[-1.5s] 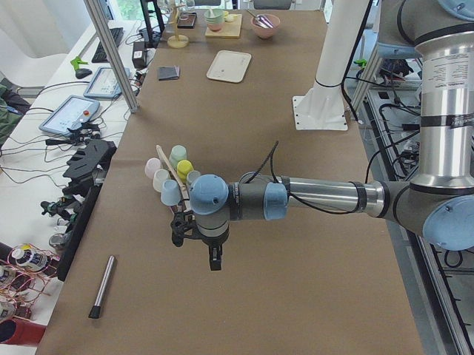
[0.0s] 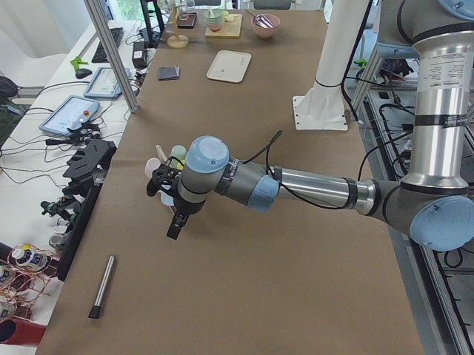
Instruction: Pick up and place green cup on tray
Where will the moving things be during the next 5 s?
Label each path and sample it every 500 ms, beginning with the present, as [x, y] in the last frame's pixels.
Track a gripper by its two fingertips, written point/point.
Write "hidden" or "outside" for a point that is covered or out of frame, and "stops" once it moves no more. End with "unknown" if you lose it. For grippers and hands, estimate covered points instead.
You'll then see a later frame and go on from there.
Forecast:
robot's left gripper: [174, 235]/[187, 210] [155, 220]/[172, 200] [151, 184]/[171, 175] [154, 138]/[174, 142] [176, 128]/[195, 139] [191, 133]/[208, 146] [191, 135]/[208, 147] [182, 128]/[195, 140] [174, 138]/[186, 151] [175, 147]/[186, 160] [172, 146]/[183, 159]
robot's right gripper: [234, 8]/[233, 1] [234, 8]/[234, 1] [235, 14]/[234, 7] [229, 30]/[230, 23] [226, 46]/[228, 39] [228, 51]/[230, 45] [229, 52]/[232, 47] [229, 53]/[232, 48] [231, 54]/[232, 51] stops

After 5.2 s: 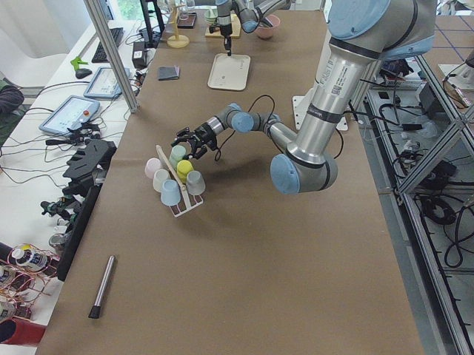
cream tray: [229, 72] [227, 80] [227, 89] [234, 100] [241, 111] stops
robot's right gripper: [229, 56]/[229, 56] [220, 62]/[220, 62] [226, 76]/[226, 76] [234, 92]/[234, 92] [235, 96]/[235, 96] [235, 97]/[235, 97] [235, 96]/[235, 95] [237, 93]/[237, 93] [232, 82]/[234, 79] [236, 59]/[238, 53] [245, 34]/[246, 29]

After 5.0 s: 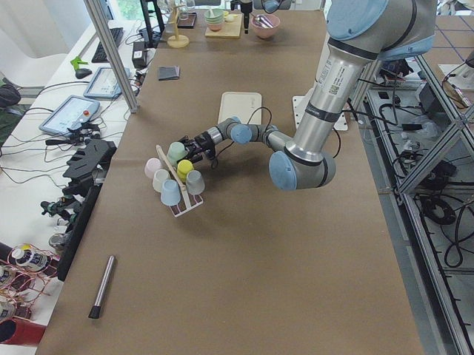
green cup: [176, 153] [176, 147] [176, 141] [176, 133] [178, 123] [185, 112] [192, 101] [201, 95] [210, 91] [219, 89] [226, 92]
robot's left gripper: [171, 155]/[177, 163] [171, 153]/[177, 162] [171, 146]/[177, 154] [170, 135]/[176, 144] [174, 125]/[179, 134] [177, 111]/[180, 122] [188, 96]/[191, 110] [200, 85]/[206, 97] [205, 83]/[214, 90] [212, 82]/[223, 84] [222, 86]/[233, 84]
robot's right gripper: [246, 34]/[246, 28] [250, 21]/[249, 14] [250, 17]/[249, 10] [250, 16]/[249, 9] [247, 15]/[246, 8] stops

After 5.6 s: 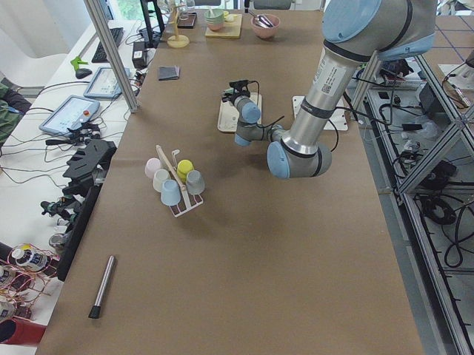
green cup: [231, 98] hidden hidden hidden hidden hidden hidden [241, 114] stops
robot's left gripper: [225, 92]/[237, 90] [229, 93]/[240, 91] [232, 96]/[243, 94] [231, 98]/[242, 96] [232, 100]/[243, 98] [232, 104]/[244, 103] [231, 110]/[247, 108] [231, 104]/[247, 103] [219, 99]/[235, 97] [193, 117]/[208, 115] [163, 120]/[179, 118]

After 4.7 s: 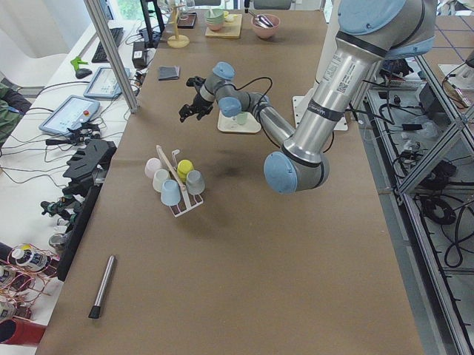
robot's left gripper: [180, 121]/[196, 120] [155, 126]/[171, 122] [156, 165]/[172, 151] [182, 217]/[192, 196] [210, 243]/[213, 217] [218, 254]/[221, 227] [218, 263]/[223, 235] [215, 270]/[221, 241] [219, 275]/[224, 246] [220, 276]/[225, 247] [222, 277]/[226, 248]

